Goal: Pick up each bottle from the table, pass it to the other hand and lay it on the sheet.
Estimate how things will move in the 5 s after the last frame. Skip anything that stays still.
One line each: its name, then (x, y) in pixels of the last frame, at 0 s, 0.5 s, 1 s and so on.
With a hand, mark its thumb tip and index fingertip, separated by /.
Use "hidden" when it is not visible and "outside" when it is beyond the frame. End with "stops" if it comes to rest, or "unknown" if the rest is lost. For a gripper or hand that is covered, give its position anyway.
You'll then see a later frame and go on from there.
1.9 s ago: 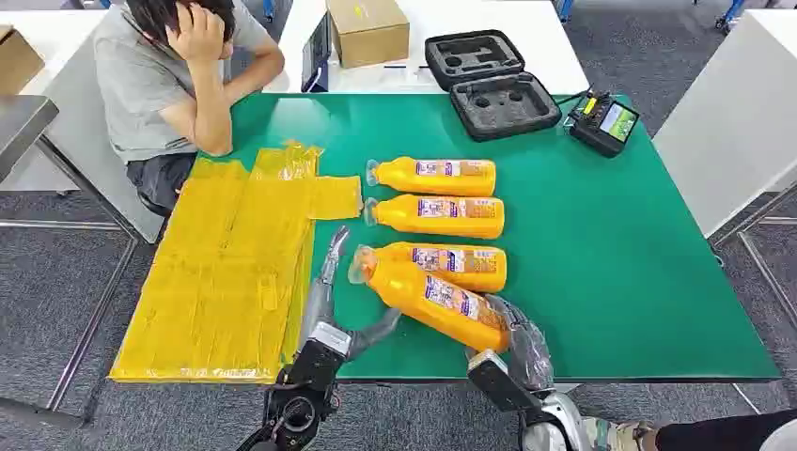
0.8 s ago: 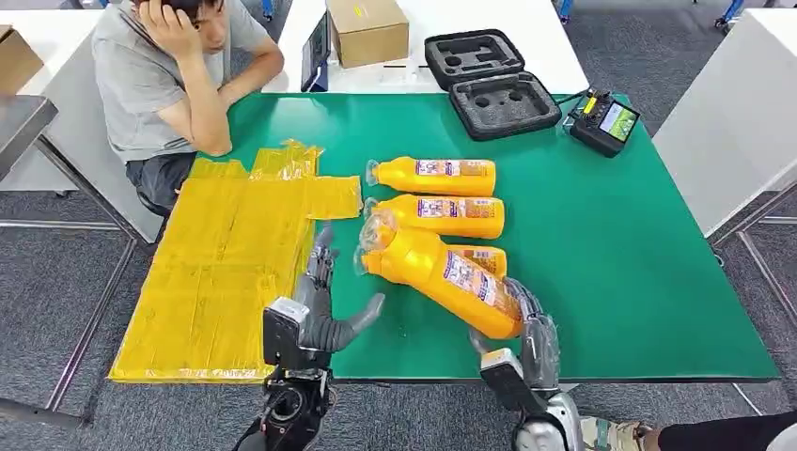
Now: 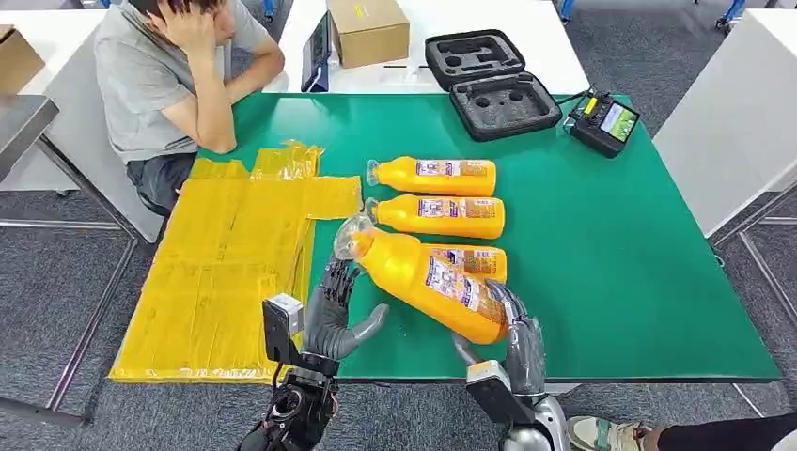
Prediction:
orange detergent bottle: (427, 283) (432, 284) (420, 283) (408, 284) (401, 284) (398, 283) (397, 282) (396, 281) (380, 270) (360, 266) (338, 270)
left robot hand: (385, 306)/(340, 247) (396, 314)/(355, 254) (411, 319)/(366, 262) (418, 324)/(371, 270) (421, 317)/(373, 270) (418, 311)/(370, 267) (417, 312)/(369, 266) (416, 310)/(367, 264) (402, 302)/(344, 257) (382, 295)/(321, 253) (340, 295)/(313, 244)
right robot hand: (455, 335)/(487, 280) (460, 336)/(492, 284) (451, 333)/(478, 280) (441, 338)/(464, 282) (430, 338)/(452, 282) (426, 337)/(448, 281) (422, 341)/(449, 282) (416, 344)/(457, 272) (415, 349)/(460, 274) stops
human hand on the left: (215, 20)/(202, 1) (222, 32)/(203, 17) (223, 26)/(200, 11) (212, 22)/(192, 6) (194, 19)/(176, 1) (183, 18)/(164, 0) (183, 17)/(165, 0) (184, 16)/(167, 0) (187, 15)/(171, 0) (190, 13)/(175, 0) (193, 14)/(179, 0)

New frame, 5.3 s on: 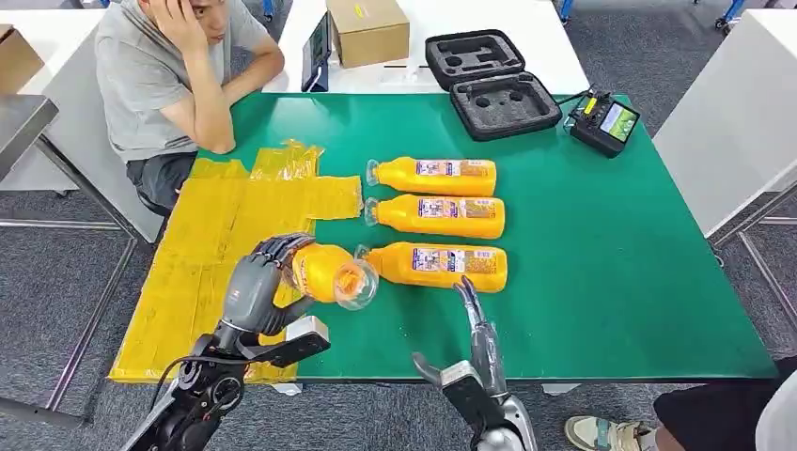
orange detergent bottle: (324, 273) (274, 258) (237, 249) (252, 258) (259, 262) (255, 258) (255, 257) (260, 246) stops
left robot hand: (313, 297)/(310, 238) (274, 284)/(277, 230) (245, 272)/(250, 224) (263, 279)/(270, 235) (270, 283)/(276, 239) (265, 280)/(272, 233) (269, 280)/(278, 227) (275, 273)/(281, 227) (299, 280)/(296, 217) (329, 303)/(310, 216) (347, 320)/(315, 224)
right robot hand: (415, 355)/(461, 278) (409, 351)/(455, 274) (403, 351)/(452, 273) (403, 352)/(452, 276) (404, 351)/(452, 277) (417, 347)/(450, 278) (439, 343)/(450, 278) (441, 343)/(451, 279) (441, 348)/(454, 285) (430, 356)/(454, 288) (440, 343)/(470, 274)
human hand on the left: (196, 15)/(182, 0) (201, 18)/(187, 0) (205, 20)/(191, 2) (207, 19)/(192, 3) (209, 19)/(191, 1) (213, 22)/(190, 0) (215, 22)/(193, 0) (220, 22)/(201, 0) (220, 18)/(215, 0) (245, 90)/(257, 76) (255, 199)/(258, 212)

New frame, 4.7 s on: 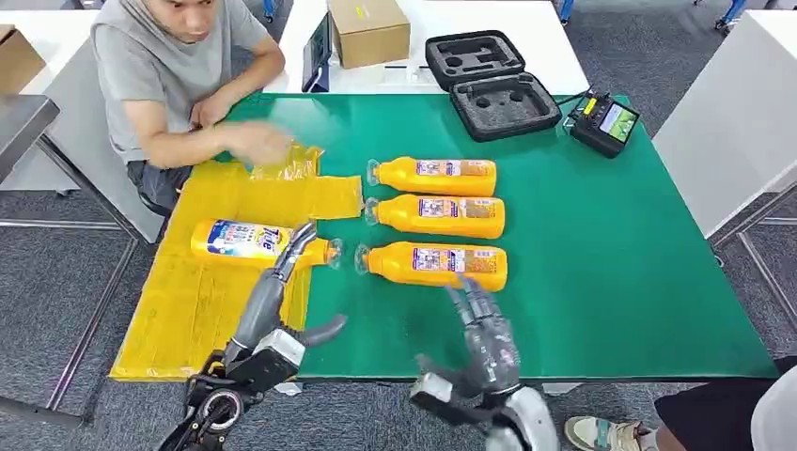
orange detergent bottle: (261, 244) (261, 244) (257, 190) (254, 158) stops
left robot hand: (344, 319)/(314, 224) (350, 320)/(316, 224) (368, 319)/(336, 220) (381, 316)/(351, 217) (386, 314)/(357, 215) (388, 315)/(360, 213) (389, 314)/(362, 212) (391, 313)/(364, 212) (393, 314)/(367, 210) stops
right robot hand: (420, 359)/(451, 287) (453, 333)/(483, 265) (480, 319)/(493, 252) (492, 311)/(494, 246) (483, 310)/(482, 247) (473, 307)/(469, 240) (469, 305)/(466, 237) (469, 305)/(468, 237) (470, 304)/(468, 239) (466, 299)/(463, 247) (462, 293)/(463, 247)
human hand on the left: (270, 164)/(290, 152) (244, 222)/(237, 252) (247, 114)/(252, 130) (252, 44)/(264, 52) (284, 87)/(293, 99) (356, 218)/(351, 234) (388, 273)/(377, 290) (392, 276)/(380, 292) (392, 276)/(380, 292) (376, 253)/(367, 269) (317, 142)/(321, 157)
human hand on the right: (194, 113)/(197, 127) (194, 113)/(198, 128) outside outside outside (210, 110)/(213, 123) (210, 110)/(213, 123) (211, 110)/(214, 124) (211, 111)/(213, 125) (205, 112)/(208, 126) (197, 114)/(203, 129)

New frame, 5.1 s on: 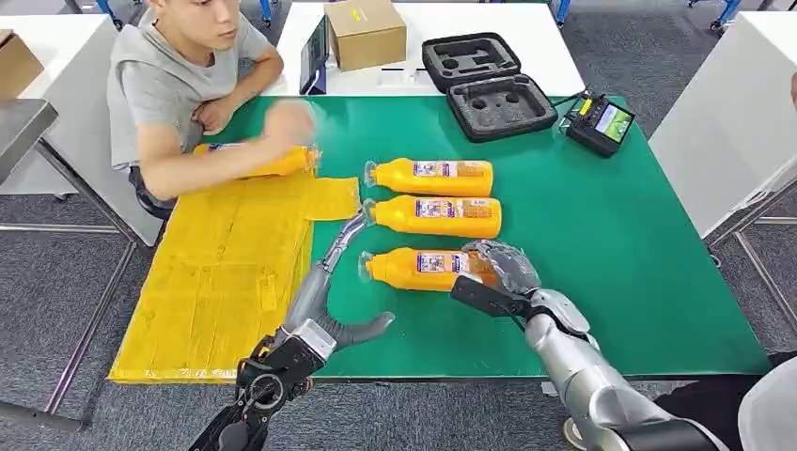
orange detergent bottle: (436, 270) (428, 262) (426, 264) (431, 254) (437, 257) (425, 263) (397, 264) (397, 262) (395, 263) (391, 262) (385, 262)
left robot hand: (392, 316)/(370, 209) (347, 277)/(274, 184) (333, 275)/(249, 178) (364, 293)/(311, 212) (387, 320)/(347, 247) (390, 310)/(350, 244) (397, 301)/(352, 253) (396, 297)/(361, 255) (386, 292)/(361, 255) (406, 303)/(362, 254) (411, 308)/(362, 254)
right robot hand: (461, 292)/(463, 247) (456, 290)/(463, 247) (450, 297)/(460, 253) (455, 292)/(470, 247) (460, 300)/(474, 253) (448, 306)/(464, 257) (426, 305)/(442, 252) (426, 305)/(442, 252) (424, 307)/(439, 254) (421, 308)/(435, 254) (418, 315)/(428, 257)
human hand on the left: (305, 120)/(311, 135) (214, 47)/(224, 62) (239, 17)/(249, 32) (247, 19)/(254, 27) (215, 12)/(193, 15) (212, 19)/(187, 16) (212, 19)/(184, 16) (220, 19)/(198, 15) (233, 13)/(215, 13) (233, 15)/(215, 14) (228, 16)/(208, 15)

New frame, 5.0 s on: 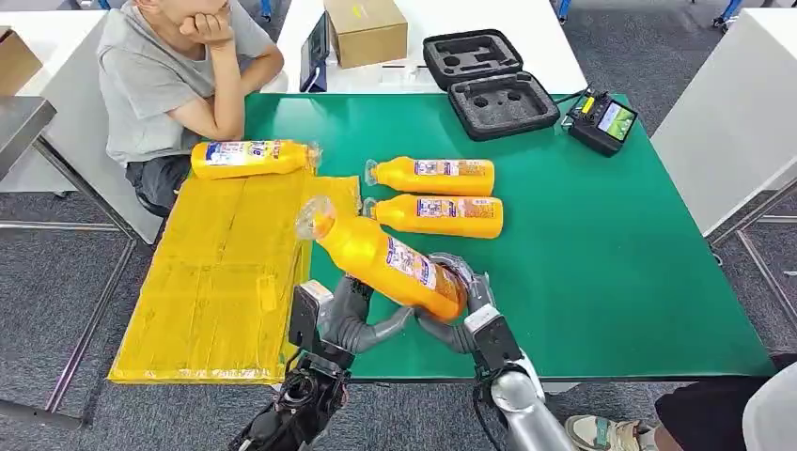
orange detergent bottle: (385, 262) (371, 264) (371, 270) (375, 270) (373, 268) (371, 267) (356, 254) (352, 250) (303, 235) (259, 232) (249, 243)
left robot hand: (411, 308)/(362, 254) (405, 304)/(351, 255) (401, 297)/(344, 255) (401, 295)/(342, 254) (400, 293)/(337, 253) (400, 290)/(331, 252) (386, 280)/(315, 240) (381, 280)/(306, 238) (296, 265)/(314, 204) (265, 256)/(278, 203) (263, 265)/(273, 218)
right robot hand: (418, 315)/(428, 257) (406, 318)/(416, 259) (401, 319)/(415, 265) (405, 321)/(420, 270) (405, 325)/(431, 258) (405, 329)/(442, 245) (403, 328)/(441, 245) (405, 328)/(440, 245) (392, 323)/(425, 242) stops
human hand on the left: (228, 16)/(208, 15) (224, 17)/(203, 15) (224, 17)/(202, 15) (217, 21)/(193, 19) (217, 21)/(192, 19) (217, 21)/(192, 19) (215, 21)/(191, 19) stops

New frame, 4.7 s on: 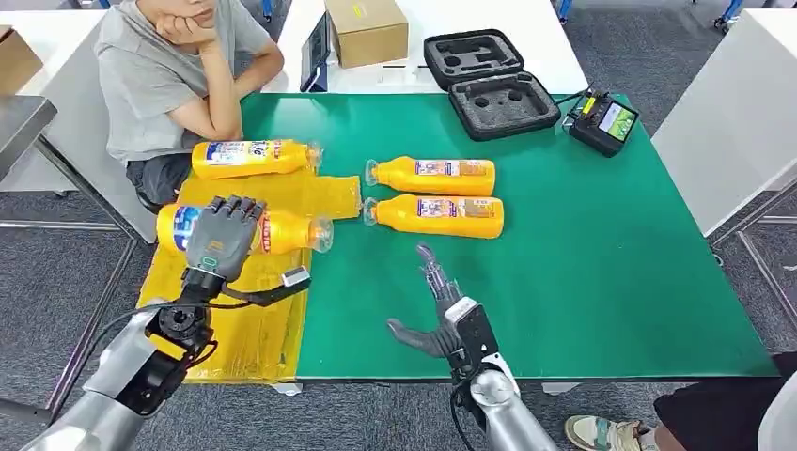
orange detergent bottle: (242, 230) (254, 251) (265, 258) (268, 248) (271, 243) (269, 251) (268, 253) (268, 254) (260, 230) (250, 201) (249, 197)
orange detergent bottle: (436, 214) (436, 214) (436, 214) (436, 214) (436, 214) (436, 214) (441, 219) (438, 281) (437, 299) stops
left robot hand: (253, 253)/(264, 203) (269, 272)/(280, 227) (280, 279)/(291, 233) (284, 271)/(296, 220) (292, 266)/(309, 213) (287, 279)/(308, 219) (276, 298)/(298, 236) (300, 304)/(304, 229) (327, 310)/(316, 224) (352, 316)/(329, 221) (349, 330)/(323, 235)
right robot hand: (389, 321)/(420, 245) (387, 319)/(419, 244) (387, 318)/(418, 243) (389, 319)/(421, 244) (394, 321)/(426, 247) (401, 322)/(435, 250) (403, 324)/(438, 252) (399, 325)/(436, 251) (399, 333)/(419, 259) (400, 343)/(397, 270) (425, 344)/(416, 276)
human hand on the left: (212, 22)/(186, 19) (211, 22)/(185, 18) (210, 21)/(184, 17) (210, 12)/(187, 8) (287, 69)/(283, 77) (355, 161)/(355, 181) (384, 198)/(380, 224) (386, 263)/(376, 291) (324, 236)/(319, 263) (248, 184)/(252, 208) (233, 71)/(238, 84)
human hand on the right: outside outside outside outside outside (196, 107)/(198, 122) (204, 103)/(207, 118) (216, 102)/(217, 116) (206, 109)/(208, 123) (192, 117)/(194, 132) (193, 119)/(197, 133)

